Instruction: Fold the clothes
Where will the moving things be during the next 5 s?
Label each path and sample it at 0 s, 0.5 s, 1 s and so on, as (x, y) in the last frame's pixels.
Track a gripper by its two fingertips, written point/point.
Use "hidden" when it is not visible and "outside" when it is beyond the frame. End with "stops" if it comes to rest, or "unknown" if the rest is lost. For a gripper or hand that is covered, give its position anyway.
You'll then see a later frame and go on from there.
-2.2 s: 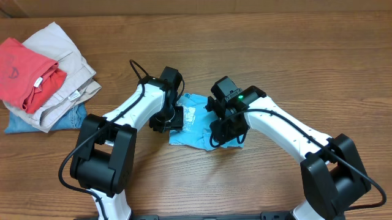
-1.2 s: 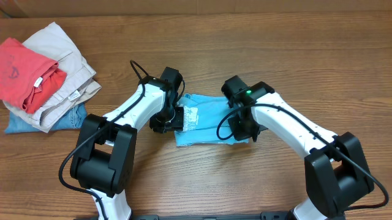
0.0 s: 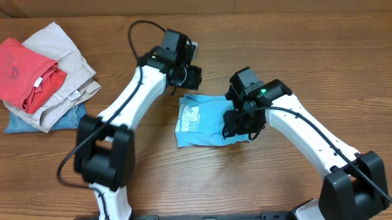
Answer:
light blue T-shirt: (211, 122) (210, 124) (209, 126) (208, 127) (208, 127) (208, 128) (204, 123) (202, 121) (202, 121) (202, 123) (202, 124)
robot's left gripper: (186, 79)/(200, 82) (183, 104)/(196, 106) (178, 128)/(179, 128) (177, 129)/(182, 129) (191, 92)/(204, 96) (204, 110)/(204, 110) (202, 89)/(203, 90) (189, 96)/(197, 100) (172, 78)/(186, 83) (178, 95)/(191, 99) (180, 117)/(185, 117)
robot's right gripper: (225, 133)/(238, 130) (227, 142)/(238, 140) (250, 134)/(251, 134) (248, 125)/(261, 124) (249, 124)/(261, 124) (249, 126)/(262, 125) (249, 126)/(262, 125) (250, 127)/(263, 127) (237, 121)/(252, 121) (225, 117)/(240, 118) (234, 116)/(242, 116)

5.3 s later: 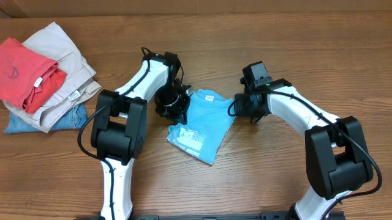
light blue T-shirt: (202, 125) (202, 124) (202, 124) (202, 124) (183, 102) (160, 75) (103, 46) (48, 45) (41, 59) (37, 63) (33, 65)
robot's left gripper: (183, 124)/(185, 124) (181, 113)/(190, 113) (178, 87)/(202, 92) (192, 95)/(210, 100) (208, 101)/(209, 102) (160, 55)/(162, 55) (85, 25)/(87, 25) (25, 28)/(27, 27) (13, 42)/(15, 42) outside/(5, 53) outside
robot's right gripper: (236, 110)/(244, 111) (238, 110)/(247, 110) (238, 112)/(248, 112) (239, 114)/(249, 114) (241, 118)/(250, 118) (260, 109)/(268, 110) (274, 102)/(283, 103) (274, 103)/(284, 104) stops

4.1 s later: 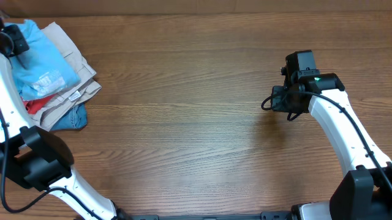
light blue T-shirt: (39, 62) (36, 64) (33, 65) (32, 65) (28, 65) stops
robot's left gripper: (8, 45)/(10, 44) outside/(6, 53) outside outside (17, 67)/(24, 60) (18, 69)/(28, 54) (13, 30)/(41, 17) (108, 30)/(143, 32) (113, 73)/(147, 74) (82, 110)/(125, 110) (74, 160)/(116, 157)
robot's right gripper: (274, 104)/(285, 105) (274, 105)/(285, 106) (273, 105)/(285, 106) (273, 105)/(285, 106) (274, 108)/(285, 109) (273, 109)/(286, 110) (260, 92)/(289, 95) (258, 77)/(287, 79) (266, 88)/(297, 91) (282, 114)/(315, 117) (283, 126)/(316, 130)

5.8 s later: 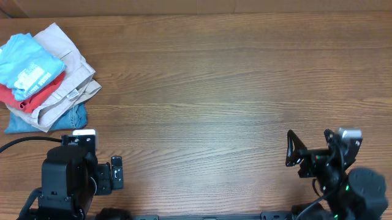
robot's left gripper: (74, 161)/(115, 158) (74, 161)/(116, 158) (74, 161)/(116, 158) (74, 161)/(116, 158) (73, 162)/(115, 158) (98, 141)/(132, 139) (109, 128)/(142, 131) stops
robot's right gripper: (289, 132)/(324, 131) (279, 122)/(313, 116) (271, 128)/(303, 121) stops

